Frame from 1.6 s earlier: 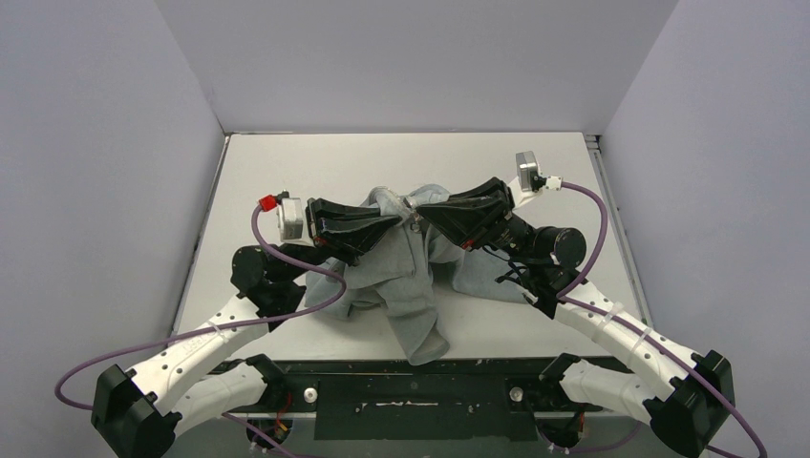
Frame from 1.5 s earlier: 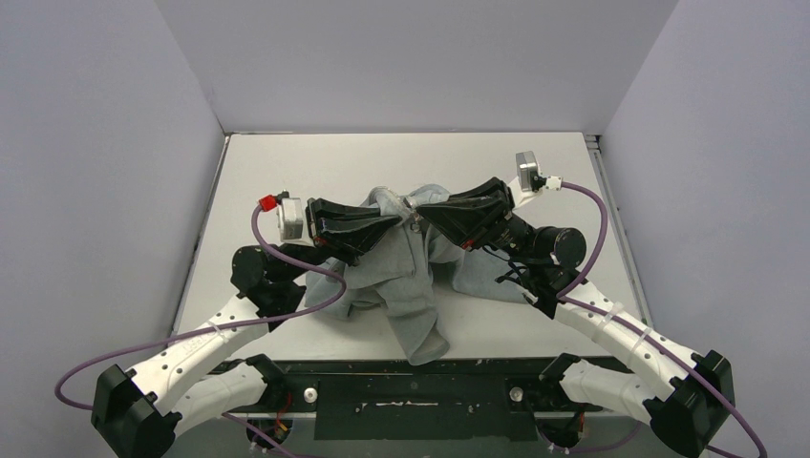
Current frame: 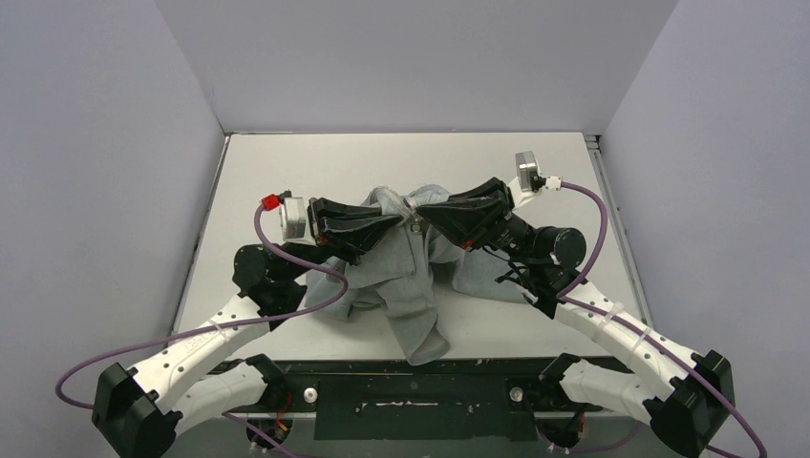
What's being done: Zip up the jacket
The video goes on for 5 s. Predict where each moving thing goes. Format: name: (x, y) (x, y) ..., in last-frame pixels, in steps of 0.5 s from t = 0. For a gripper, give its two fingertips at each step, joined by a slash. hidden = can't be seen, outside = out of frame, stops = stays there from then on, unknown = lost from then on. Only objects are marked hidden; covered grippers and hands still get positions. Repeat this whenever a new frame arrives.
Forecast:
grey jacket: (410, 263) (410, 263) (411, 263) (412, 264) (413, 267) (416, 269) (419, 273) stops
robot's left gripper: (400, 213)/(400, 213) (400, 213)/(400, 213) (401, 213)/(401, 213) (404, 216)/(404, 216) (408, 215)/(408, 215) (416, 220)/(416, 221) (418, 258)/(418, 258) (418, 273)/(418, 273) (415, 281)/(417, 285) (392, 268)/(399, 279) (410, 265)/(425, 299)
robot's right gripper: (425, 217)/(425, 216) (425, 216)/(425, 215) (423, 217)/(423, 216) (421, 212)/(421, 212) (422, 206)/(422, 206) (422, 204)/(423, 204) (420, 238)/(421, 238) (421, 253)/(422, 253) (424, 248)/(424, 248) stops

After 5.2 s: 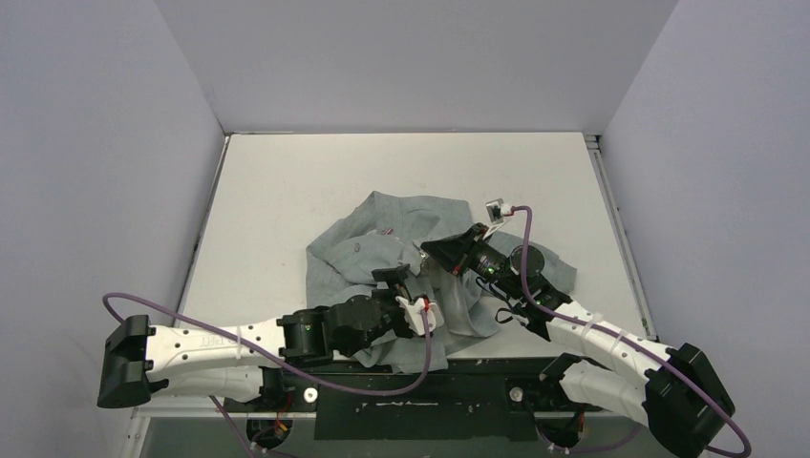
robot's left gripper: (411, 267)/(426, 301) (408, 262)/(426, 294) (422, 262)/(436, 291) (427, 262)/(436, 280) (435, 265)/(437, 269) (442, 268)/(442, 268) (430, 248)/(430, 248) (425, 245)/(433, 257) (425, 264)/(433, 284) (428, 269)/(432, 282) (431, 273)/(432, 274)

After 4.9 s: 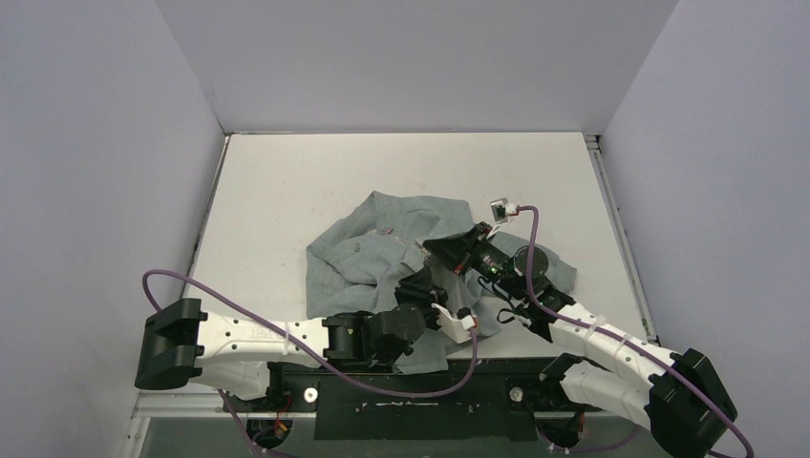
robot's left gripper: (430, 271)/(432, 276) (434, 271)/(434, 271) (425, 248)/(425, 248) (432, 259)/(440, 276) (430, 269)/(433, 286) (428, 269)/(429, 276) (429, 269)/(429, 269) (427, 264)/(427, 264) (414, 237)/(414, 237) (405, 243)/(415, 257) (387, 241)/(405, 256)

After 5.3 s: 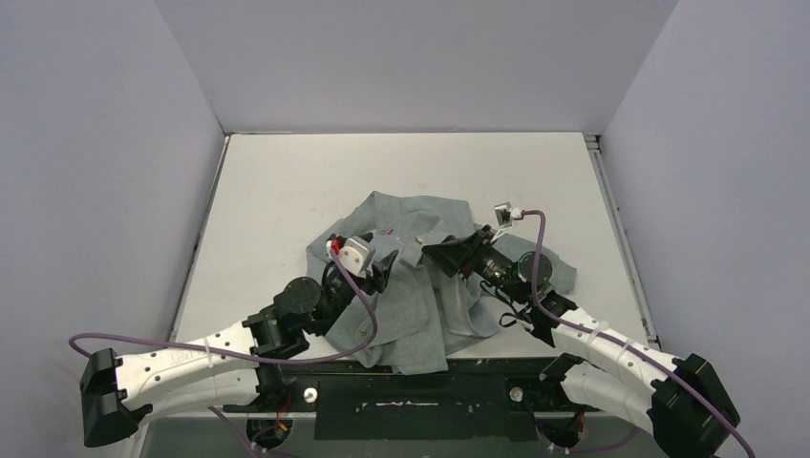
robot's left gripper: (376, 235)/(395, 248) (375, 233)/(395, 245) (373, 238)/(393, 249) (369, 249)/(386, 247) (395, 259)/(397, 244) (409, 270)/(409, 255) (412, 271)/(412, 256) (416, 267)/(416, 257) (415, 262)/(415, 259) stops
robot's right gripper: (427, 250)/(432, 247) (425, 265)/(432, 258) (431, 274)/(439, 262) (436, 264)/(447, 252) (444, 260)/(456, 248) (446, 260)/(459, 247) (447, 258)/(460, 246) (448, 258)/(461, 246) (448, 258)/(462, 245) (449, 252)/(468, 229) (440, 267)/(448, 239)

